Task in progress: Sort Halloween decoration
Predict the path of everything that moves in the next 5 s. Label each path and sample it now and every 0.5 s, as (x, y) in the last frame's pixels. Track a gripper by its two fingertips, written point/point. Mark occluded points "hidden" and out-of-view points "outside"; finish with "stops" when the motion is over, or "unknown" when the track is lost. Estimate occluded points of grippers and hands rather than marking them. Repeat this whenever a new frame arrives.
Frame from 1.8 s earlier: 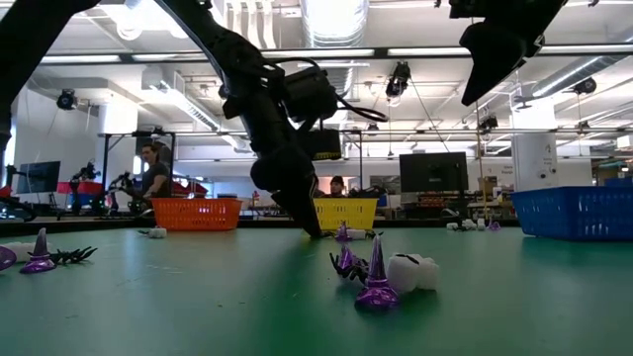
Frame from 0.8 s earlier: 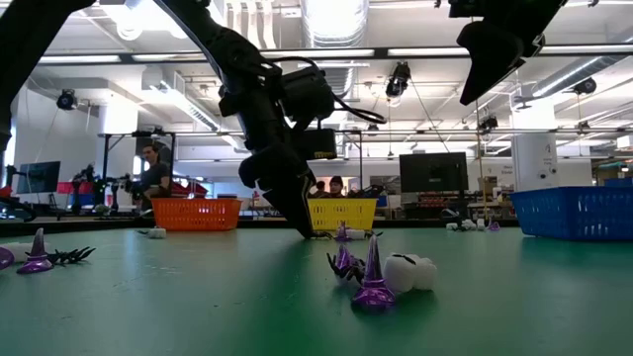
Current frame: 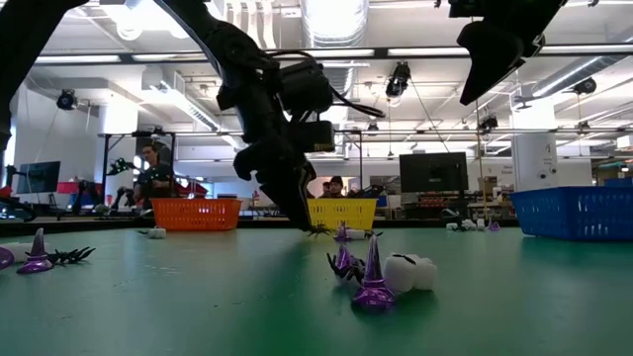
black toy spider: (319, 230) (320, 234) (320, 235) (320, 235) (320, 235) (320, 235) (321, 235) (314, 235) (304, 235) (298, 233) (305, 219)
robot's left gripper: (306, 228)/(306, 228) (308, 215)/(308, 215) (308, 212)/(308, 212) (319, 208)/(314, 208) (322, 209)/(322, 209) (321, 219)/(321, 220) (326, 240)/(326, 240) (319, 246)/(319, 246) (316, 239)/(316, 239) (310, 229)/(310, 229) (317, 210)/(317, 210)

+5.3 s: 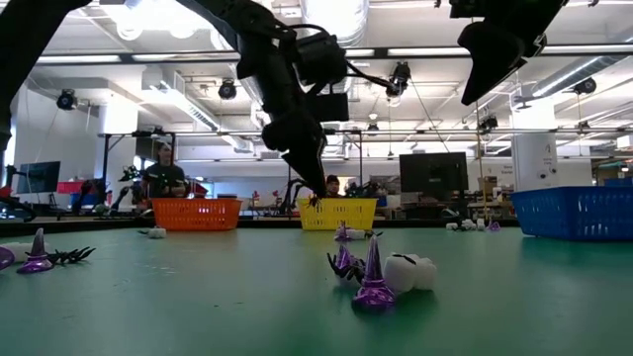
black toy spider: (314, 203) (316, 192) (318, 180) (318, 191) hidden hidden hidden hidden hidden hidden hidden
yellow plastic basket: (338, 214) (338, 214) (338, 214) (338, 214) (338, 214) (336, 213) (318, 214) stops
robot's left gripper: (322, 192)/(322, 192) (325, 166)/(325, 166) (317, 162)/(317, 162) (322, 190)/(322, 190) (325, 188)/(325, 188) (321, 192)/(321, 191) (286, 204)/(285, 201) (303, 182)/(302, 181) (303, 174)/(303, 172) (300, 179)/(299, 178) (319, 166)/(320, 163)
robot's right gripper: (467, 105)/(472, 102) (468, 106)/(473, 103) (467, 106)/(472, 103) (467, 106)/(472, 103) (467, 106)/(472, 104) (467, 106)/(473, 104) (468, 106)/(472, 103) (467, 106)/(471, 103) (467, 106)/(471, 104) (454, 103)/(460, 99) (461, 120)/(470, 118)

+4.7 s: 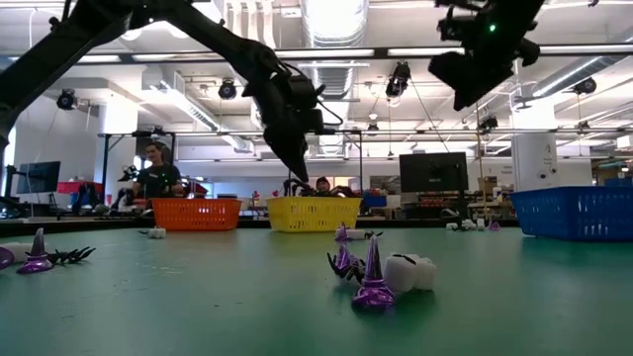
yellow plastic basket: (315, 214) (315, 214) (315, 214) (315, 214) (315, 214) (317, 214) (322, 214) (329, 214) stops
robot's left gripper: (305, 180)/(304, 180) (325, 158)/(326, 155) (331, 190)/(333, 187) (337, 195)/(340, 192) (328, 201)/(330, 199) (336, 200)/(338, 198) (347, 200)/(349, 198) (356, 201)/(358, 199) (352, 196)/(354, 194) (322, 163)/(325, 158) (303, 127)/(306, 118)
robot's right gripper: (459, 111)/(466, 108) (453, 110)/(463, 109) (453, 111)/(463, 110) (453, 111)/(463, 111) (454, 111)/(463, 111) (454, 112)/(463, 112) (454, 112)/(464, 112) (454, 112)/(464, 112) (454, 113)/(464, 112) (458, 119)/(466, 118) (467, 146)/(475, 145)

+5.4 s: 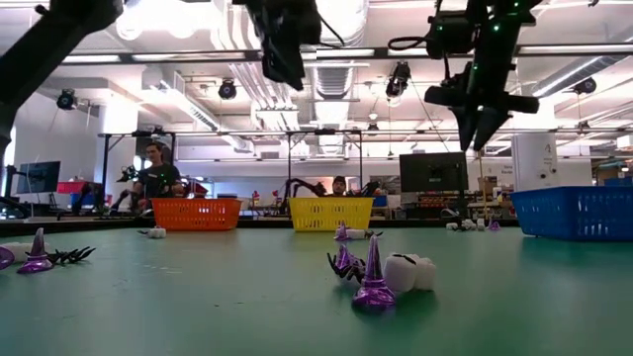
small white toy ghost: (452, 226) (452, 226) (452, 226) (452, 226) (452, 226) (452, 226) (452, 226) (457, 205) (463, 178) (476, 173) (497, 198)
robot's left gripper: (297, 86)/(298, 76) (278, 45)/(277, 33) (266, 31)/(264, 19) (252, 43)/(249, 32) (243, 67)/(241, 57) (246, 64)/(244, 54) (245, 65)/(243, 54) (241, 67)/(240, 56) (237, 69)/(234, 58) (237, 68)/(233, 59) (232, 71)/(228, 61)
robot's right gripper: (465, 150)/(475, 151) (454, 148)/(464, 149) (445, 149)/(459, 151) (437, 181)/(455, 181) (442, 208)/(460, 206) (448, 230)/(465, 227) (447, 229)/(457, 228) (450, 223)/(451, 223) (446, 187)/(447, 187) (480, 142)/(481, 143) (506, 144)/(508, 144)

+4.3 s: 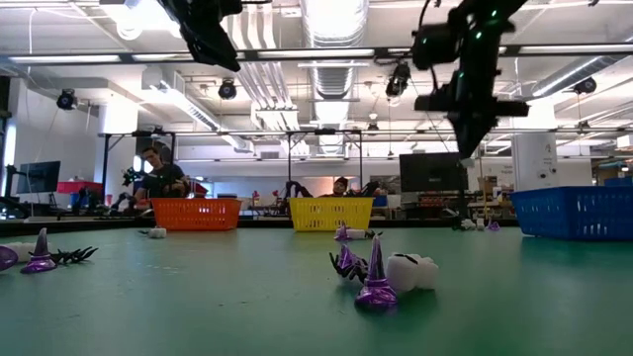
small white toy ghost: (467, 162) (489, 188) (510, 214) (523, 229) (523, 229) (523, 229) (523, 229) hidden hidden hidden (514, 228)
robot's left gripper: (237, 68)/(234, 58) (234, 70)/(230, 60) (232, 71)/(228, 61) (227, 73)/(222, 64) (227, 73)/(222, 64) (224, 74)/(219, 65) stops
robot's right gripper: (465, 157)/(466, 157) (508, 142)/(509, 142) (502, 144)/(504, 144) (497, 147)/(507, 147) (506, 190)/(516, 190) (504, 203)/(513, 203) (514, 218)/(523, 217) (524, 227)/(533, 226) (524, 236)/(532, 234) (524, 237)/(527, 237) (520, 232)/(522, 232)

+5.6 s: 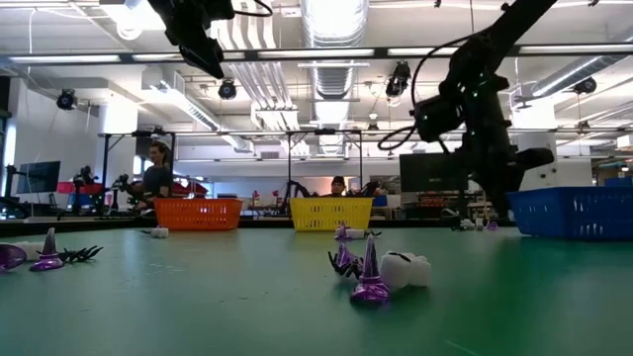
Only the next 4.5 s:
small white toy ghost: (511, 216) (516, 177) (547, 169) hidden hidden hidden hidden hidden hidden hidden
robot's left gripper: (219, 76)/(214, 66) (219, 76)/(214, 66) (219, 76)/(214, 66) (218, 77)/(213, 67) (214, 89)/(212, 83) (219, 124)/(225, 115) (265, 137)/(271, 129) (314, 152)/(315, 142) (332, 194)/(333, 187) (336, 209)/(337, 202)
robot's right gripper: (509, 215)/(510, 214) (508, 172)/(509, 172) (547, 157)/(547, 157) (551, 179)/(551, 179) (503, 158)/(509, 158) (480, 138)/(486, 139) stops

